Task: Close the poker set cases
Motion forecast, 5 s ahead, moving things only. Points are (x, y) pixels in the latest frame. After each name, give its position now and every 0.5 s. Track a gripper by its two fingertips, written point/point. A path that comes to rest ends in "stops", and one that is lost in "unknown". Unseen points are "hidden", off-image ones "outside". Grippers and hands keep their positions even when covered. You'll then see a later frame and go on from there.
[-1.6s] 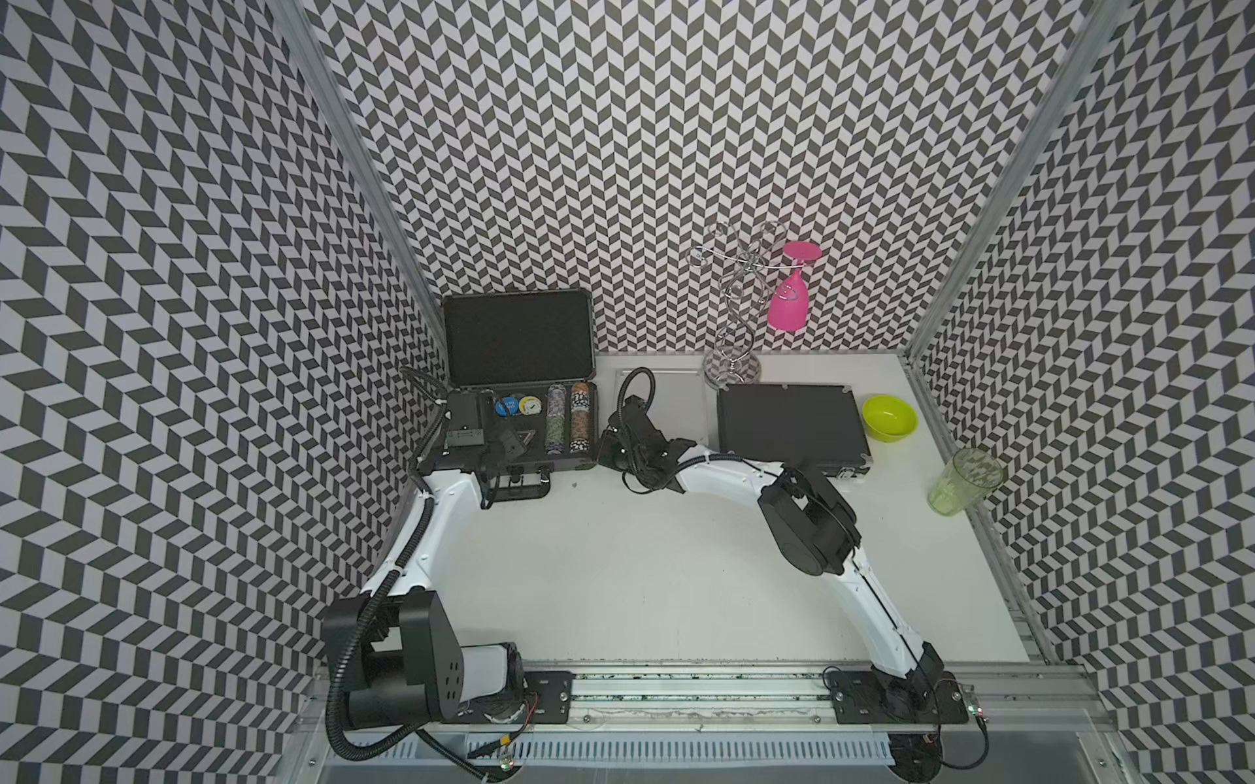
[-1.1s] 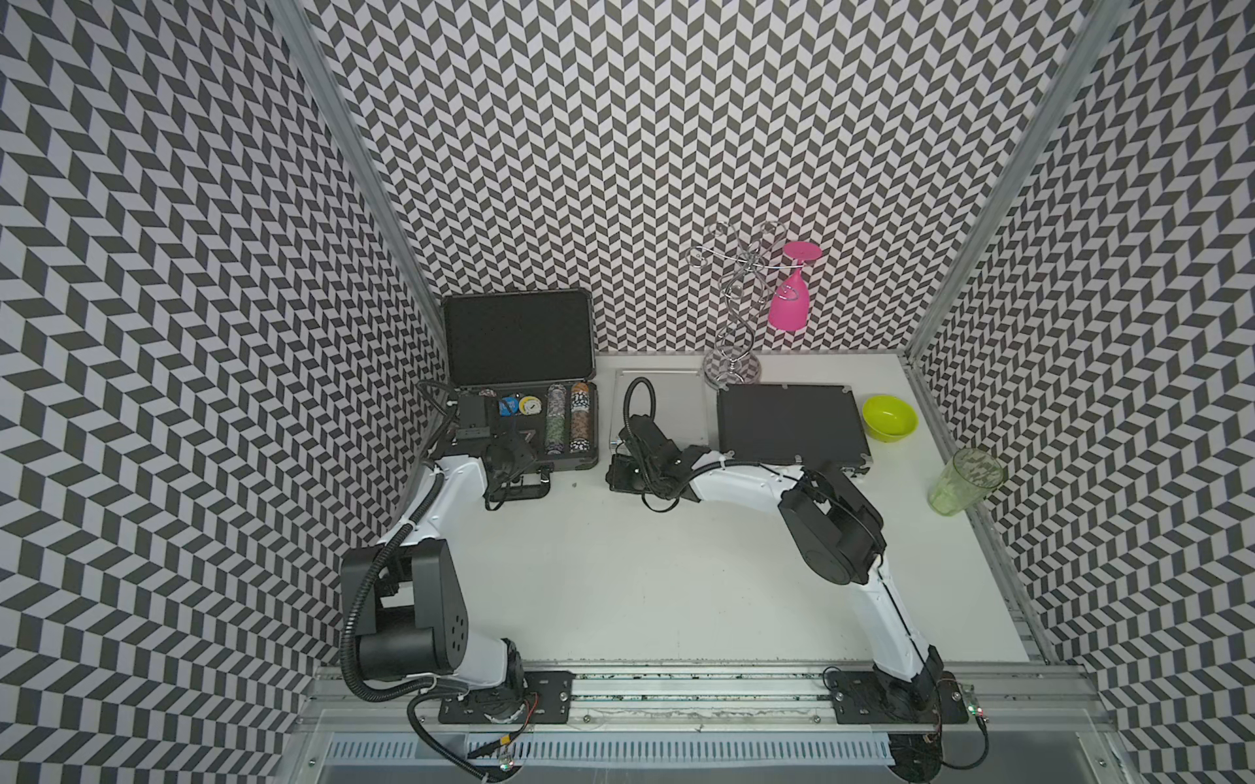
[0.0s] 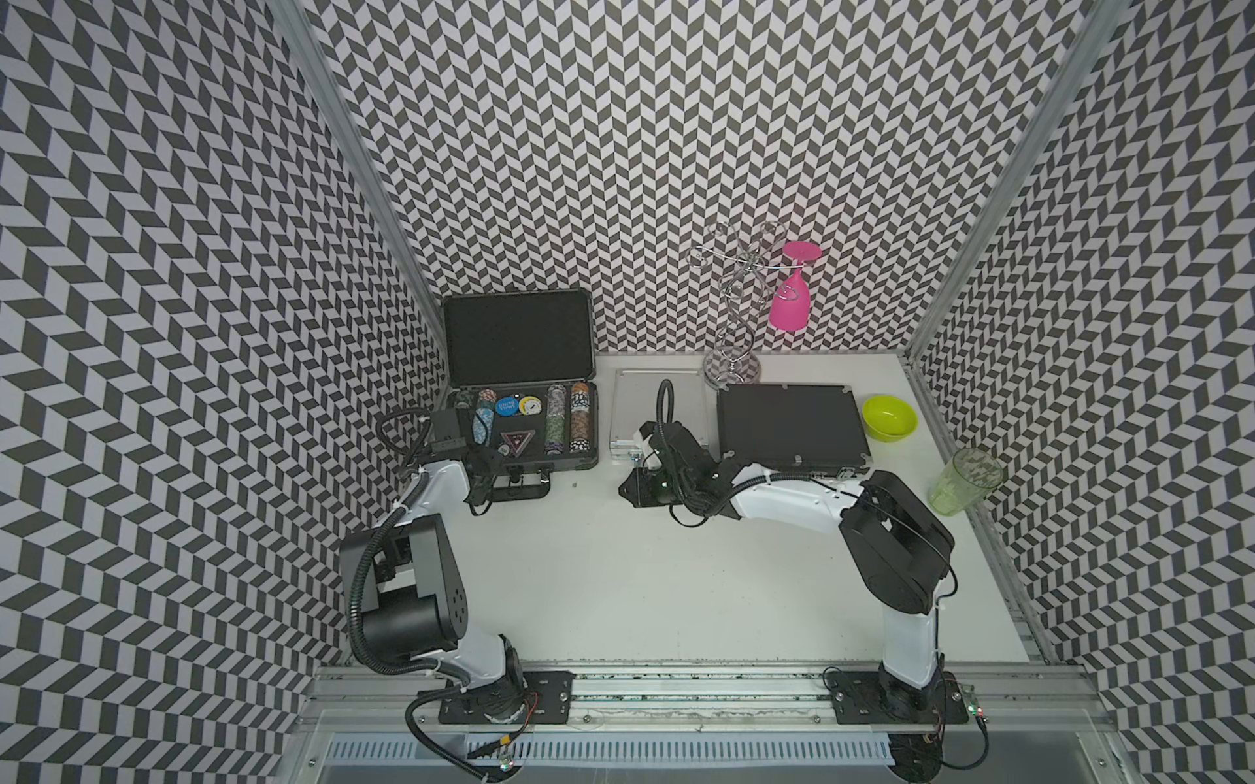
robot's left gripper: (482, 486)/(493, 463) (495, 482)/(504, 458) (497, 484)/(501, 463) (501, 468)/(501, 465) (501, 470)/(501, 468) (503, 495)/(503, 495) (448, 458)/(455, 435) (436, 475)/(446, 452) (446, 486)/(456, 463) (451, 488)/(458, 466) (455, 479)/(461, 462)

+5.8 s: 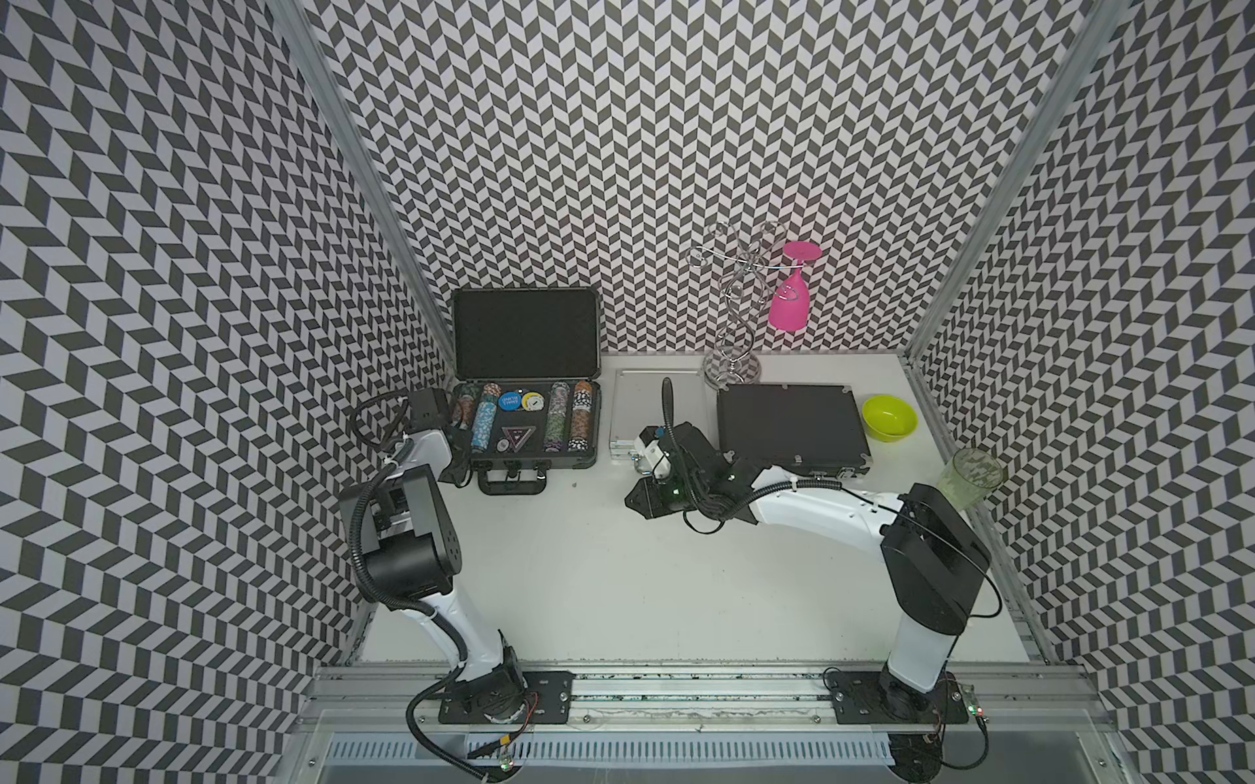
large dark grey poker case: (524, 386) (522, 388) (522, 388) (522, 388) (522, 388) (522, 388) (522, 389) (522, 390) (519, 401) (516, 412) (516, 412)
robot's left gripper: (461, 465)/(462, 462) (458, 464)/(459, 461) (433, 430)/(444, 410) (444, 378)/(463, 364) (453, 351)/(472, 345) (436, 361)/(455, 353) (451, 357)/(455, 355) (447, 366)/(448, 366) (433, 401)/(434, 400) (419, 384)/(439, 376) (486, 317)/(508, 308)
robot's right gripper: (625, 503)/(631, 502) (631, 503)/(637, 502) (640, 488)/(646, 486) (640, 495)/(646, 493) (645, 500)/(651, 498) (646, 506)/(652, 504) (643, 510)/(649, 508) (643, 509)/(649, 507) (650, 501)/(656, 498) stops

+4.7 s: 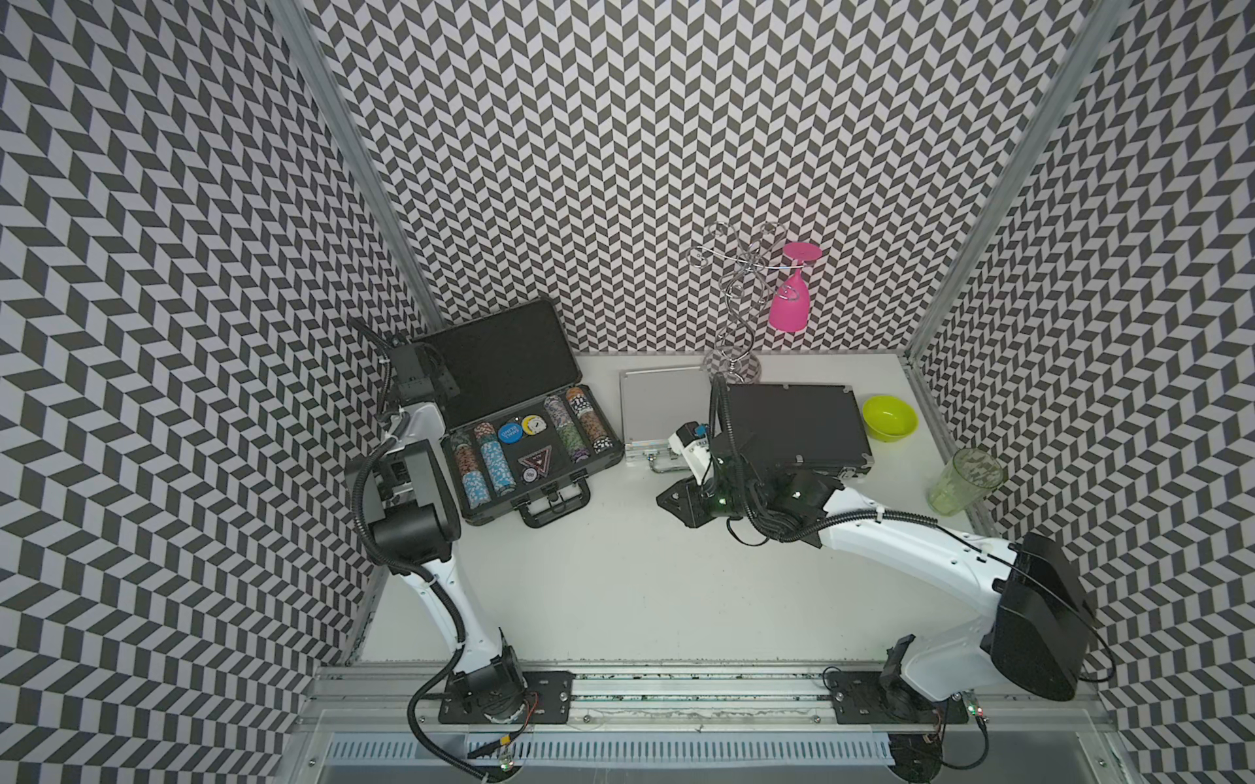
robot's left gripper: (420, 383)/(440, 373) (551, 312)/(571, 304) (564, 353)/(581, 345) (568, 351)/(571, 350) (574, 356)/(577, 355) (585, 381)/(588, 381) (568, 372)/(586, 365) (443, 373)/(461, 363) (412, 409)/(432, 401) (413, 414)/(430, 405) (417, 398)/(431, 389)

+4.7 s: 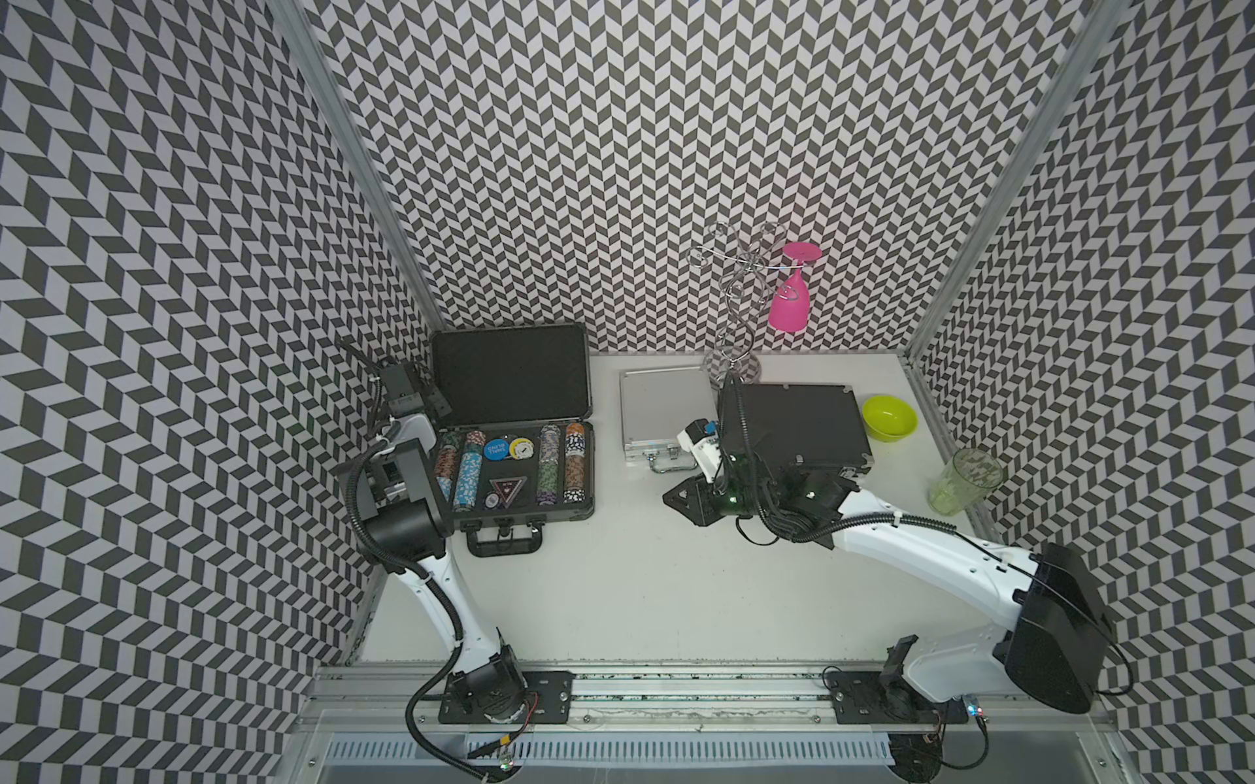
robot's left gripper: (416, 406)/(431, 397) (418, 398)/(430, 391) (430, 396)/(430, 396) (432, 403)/(432, 403) (451, 410)/(463, 402) (428, 407)/(450, 394) (436, 407)/(445, 401) (438, 405)/(445, 402) (441, 411)/(447, 408) (449, 420)/(455, 417) (445, 423)/(460, 412)

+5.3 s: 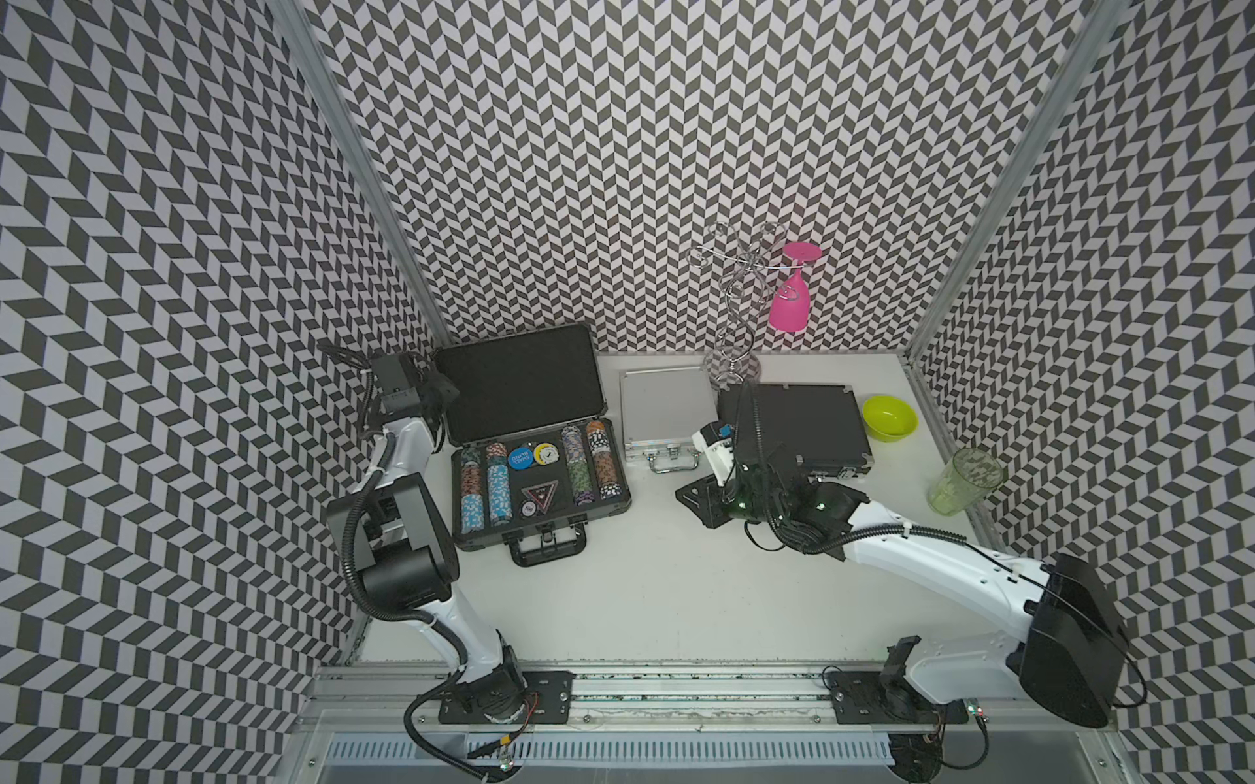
large dark grey poker case: (531, 441) (531, 441) (531, 441) (531, 441) (531, 437) (531, 441) (530, 454) (528, 469) (531, 473) stops
robot's left gripper: (433, 396)/(447, 380) (494, 359)/(497, 341) (495, 351)/(496, 332) (496, 341)/(495, 334) (498, 335)/(498, 330) (490, 340)/(489, 336) (489, 388)/(488, 385) (488, 444)/(487, 427) (490, 472)/(493, 448) (481, 470)/(493, 444) (499, 451)/(528, 435)
robot's right gripper: (676, 494)/(683, 492) (675, 495)/(681, 492) (674, 497)/(680, 494) (673, 497)/(680, 494) (673, 498)/(679, 495) (673, 497)/(680, 495) (675, 480)/(682, 478) (680, 468)/(687, 465) (682, 470)/(689, 467) (671, 470)/(679, 467) (630, 512)/(644, 505)

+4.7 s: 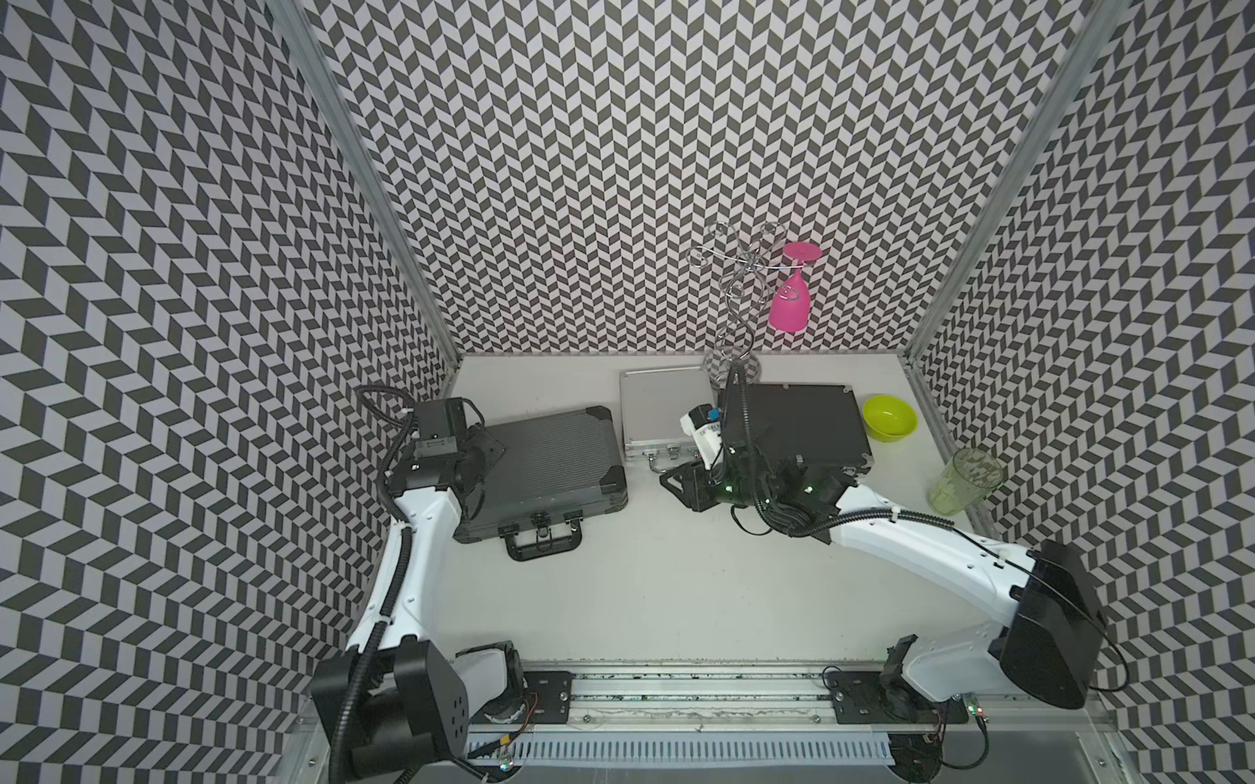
robot's left gripper: (471, 467)/(492, 441) (501, 467)/(531, 453) (527, 482)/(530, 482) stops
robot's right gripper: (660, 481)/(671, 477) (617, 521)/(632, 513) (584, 535)/(598, 528) (559, 552)/(578, 548) (534, 543)/(557, 542) (527, 534)/(552, 534) (528, 531)/(556, 533) (517, 532)/(547, 536) (519, 528)/(546, 535) (522, 524)/(544, 532) (529, 524)/(547, 532)

